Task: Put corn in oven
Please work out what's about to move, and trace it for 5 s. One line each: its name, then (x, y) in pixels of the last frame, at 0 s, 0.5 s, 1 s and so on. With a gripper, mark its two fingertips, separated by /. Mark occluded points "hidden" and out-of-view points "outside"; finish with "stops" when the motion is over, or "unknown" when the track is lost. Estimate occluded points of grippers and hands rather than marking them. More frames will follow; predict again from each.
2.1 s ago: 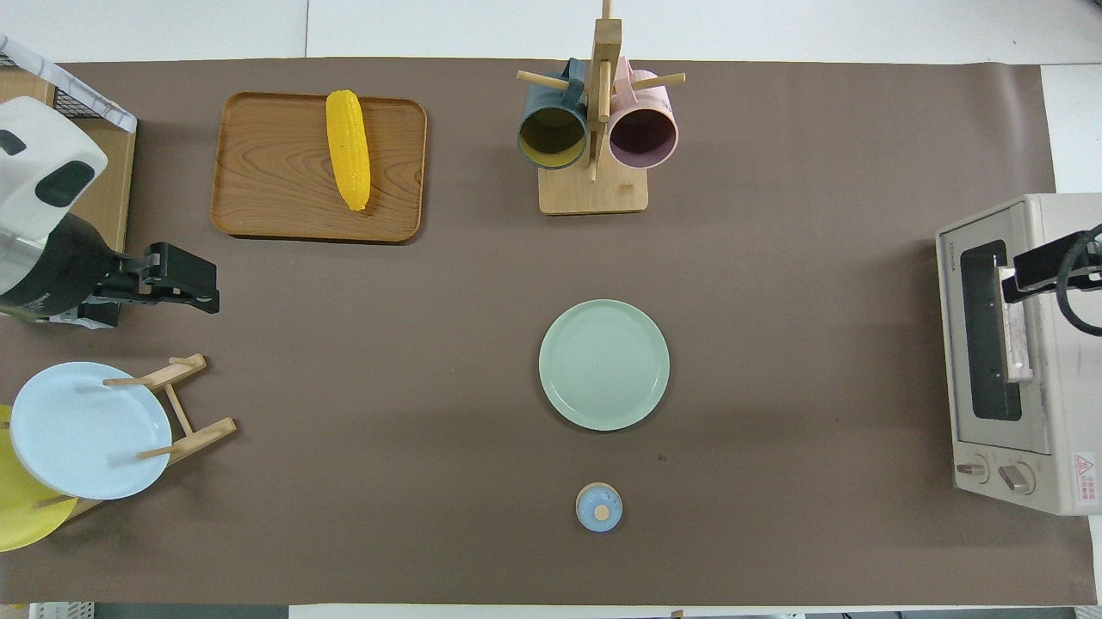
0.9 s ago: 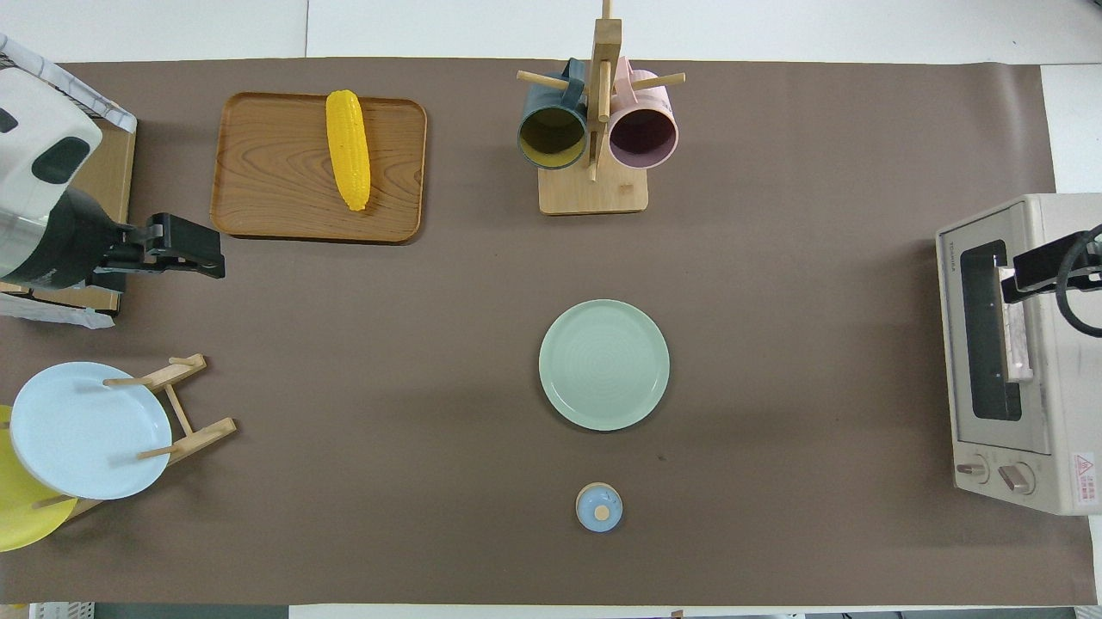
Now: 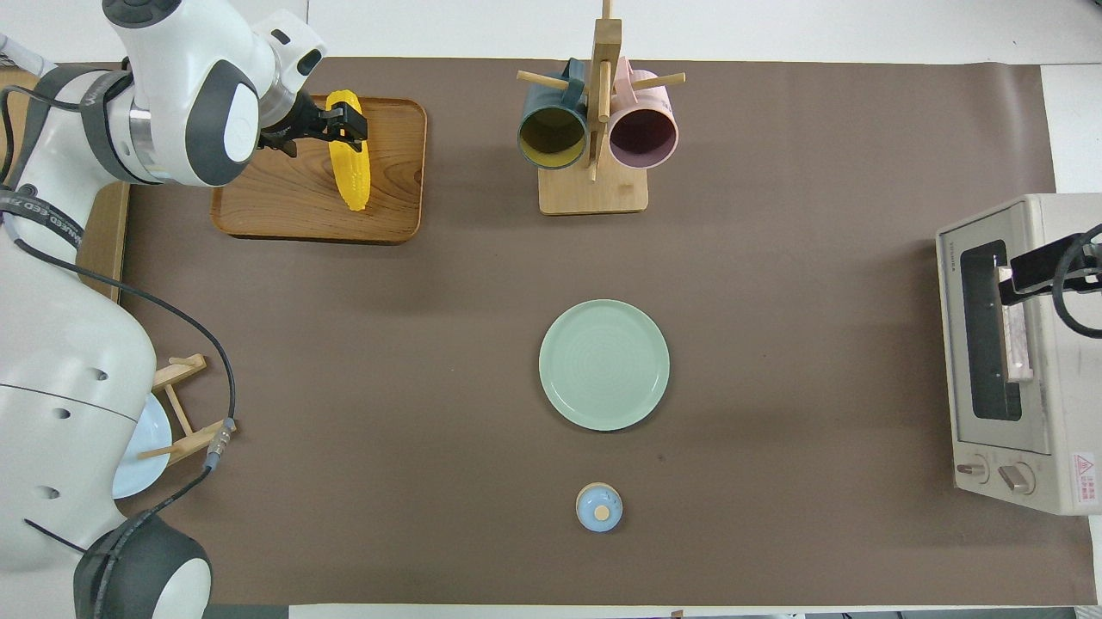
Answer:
yellow corn cob: (348, 150) (348, 150) (348, 150) (336, 148) (315, 145) (436, 243) (564, 339) (587, 354) (592, 360) (605, 364) (601, 365)
robot's left gripper: (350, 138)/(289, 143) (364, 142)/(305, 143) (349, 139)/(316, 140) (349, 135)/(315, 138) (342, 154)/(302, 160) (497, 253)/(457, 260) (587, 327)/(550, 331) (606, 343)/(570, 345) (612, 348)/(572, 350) (620, 345)/(557, 350) (543, 294)/(474, 305)
robot's right gripper: outside/(1008, 295) outside/(1009, 296) outside/(1009, 296) outside/(1009, 296) outside/(1010, 298) outside/(1010, 299) (1100, 305)/(1008, 301) (1100, 305)/(1008, 301) (1052, 312)/(1019, 312) (1021, 331)/(1020, 331) (1020, 348)/(1019, 348)

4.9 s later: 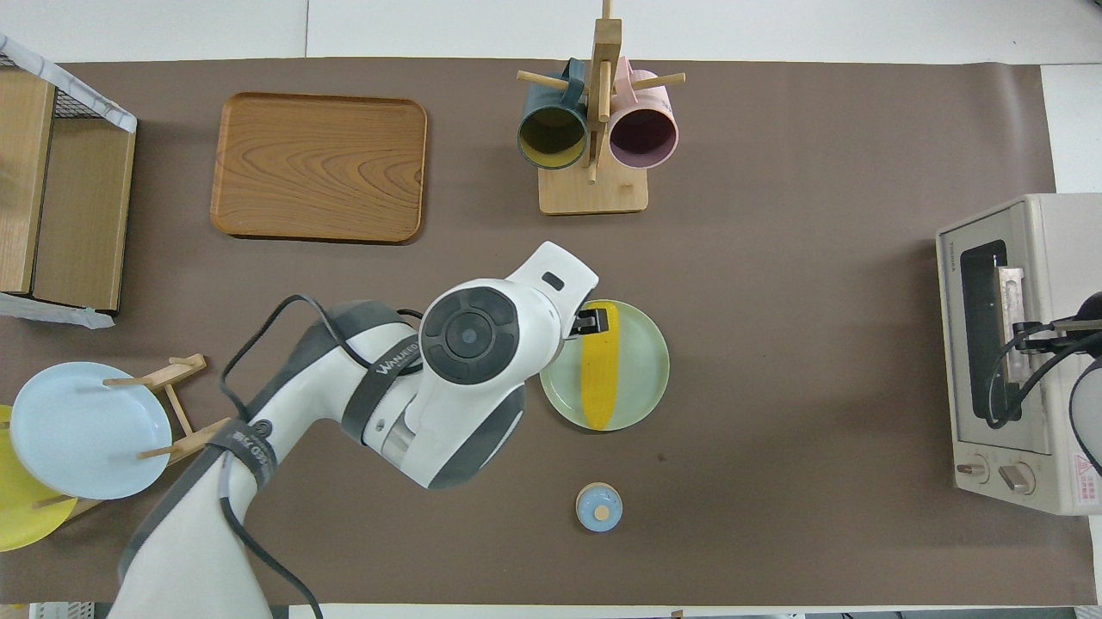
yellow corn cob: (601, 365) (601, 365) (601, 365) (601, 365) (601, 365) (601, 365) (601, 365) (601, 365) (601, 365) (601, 365) (650, 352)
light green plate: (604, 365) (604, 365) (604, 365) (604, 365) (604, 365) (604, 365) (604, 365) (604, 365) (604, 365) (604, 365) (648, 352)
oven door with glass window: (994, 327) (994, 327) (988, 327) (955, 329) (922, 332) (896, 335) stops
robot's left gripper: (557, 301)/(489, 312) (396, 234)/(320, 245) (256, 255)/(171, 262) (235, 274)/(146, 281) (231, 282)/(139, 289) (227, 285)/(134, 292) (218, 278)/(124, 285) (210, 287)/(115, 295) stops
robot's right gripper: (1022, 346)/(1021, 346) (1014, 350)/(1013, 350) (1001, 349)/(1001, 349) (933, 345)/(933, 345) (848, 340)/(847, 340) (821, 336)/(821, 336) (743, 325)/(742, 325) (634, 319)/(604, 317) (540, 350)/(504, 347) (553, 357)/(519, 354) (569, 359)/(567, 359)

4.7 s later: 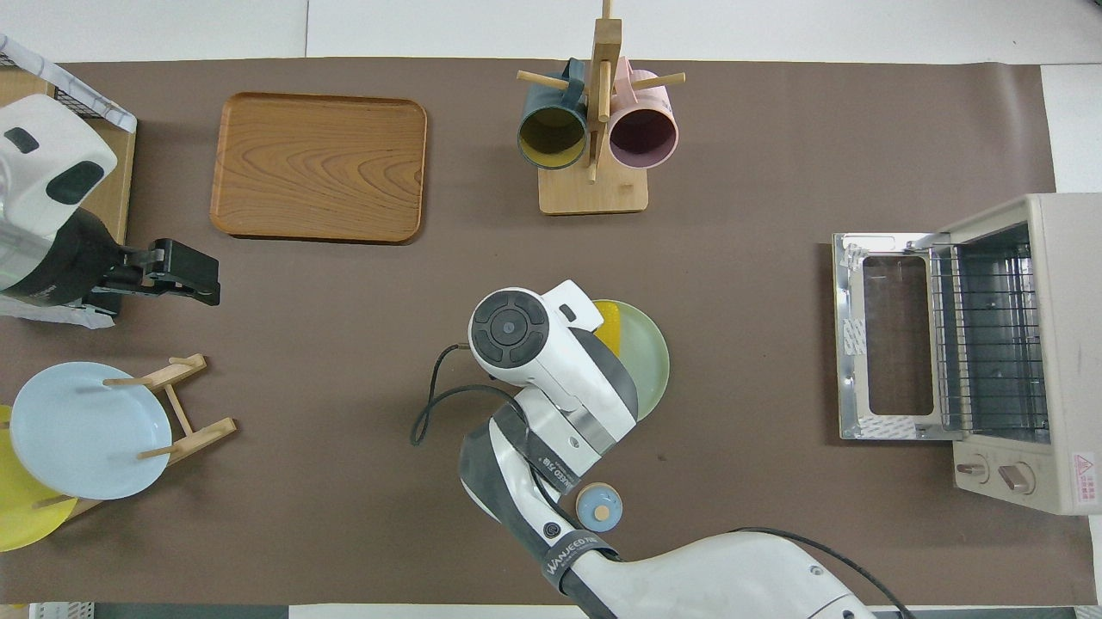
yellow corn cob: (601, 365) (699, 340) hidden hidden hidden hidden (981, 344) hidden (1002, 354) stops
light green plate: (604, 365) (692, 340) hidden hidden hidden (985, 337) (981, 339) hidden (994, 344) stops
robot's right gripper: (549, 364)/(537, 362) (628, 335)/(627, 335) (847, 336)/(845, 336) (923, 342)/(921, 342) (925, 348)/(923, 348) (922, 350)/(917, 350) (943, 339)/(916, 343) (836, 320)/(835, 320) (818, 333)/(817, 333) (824, 342)/(824, 342) (828, 343)/(828, 343)

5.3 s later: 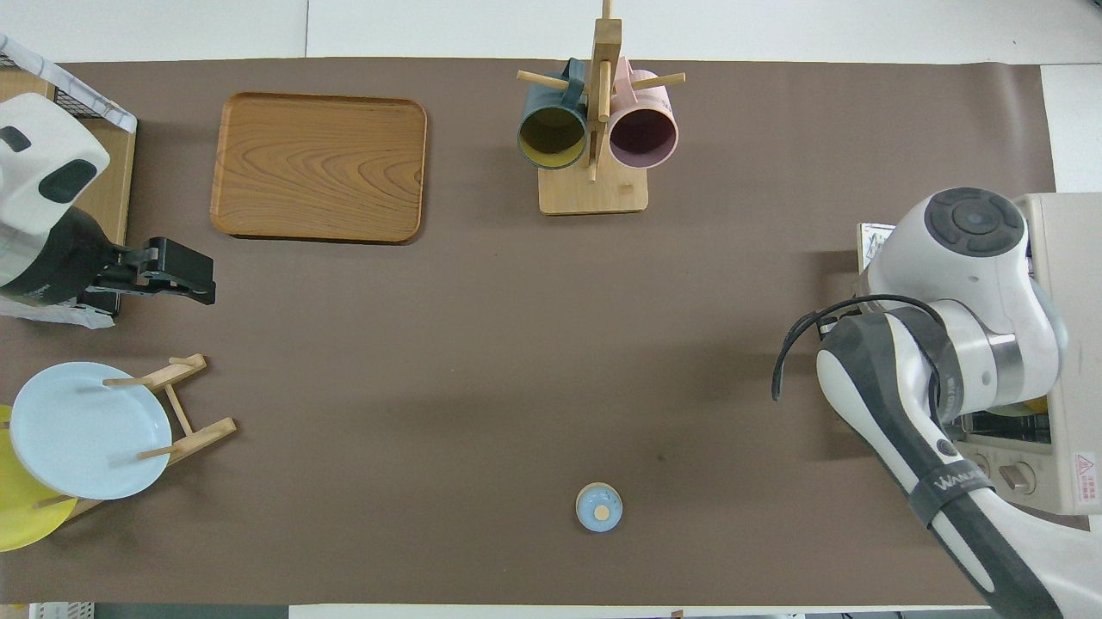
light green plate: (1009, 344) hidden (1043, 342) stops
oven door with glass window: (909, 332) (985, 327) (994, 327) stops
robot's right gripper: (863, 340)/(863, 340) (994, 338)/(993, 338) (1033, 357)/(1032, 357) outside/(1072, 358) outside/(1022, 347) (1075, 320)/(979, 328) (1068, 297)/(973, 306) (1067, 299)/(973, 308) (1070, 297)/(976, 305) (1084, 288)/(988, 295) (1083, 285)/(987, 291)

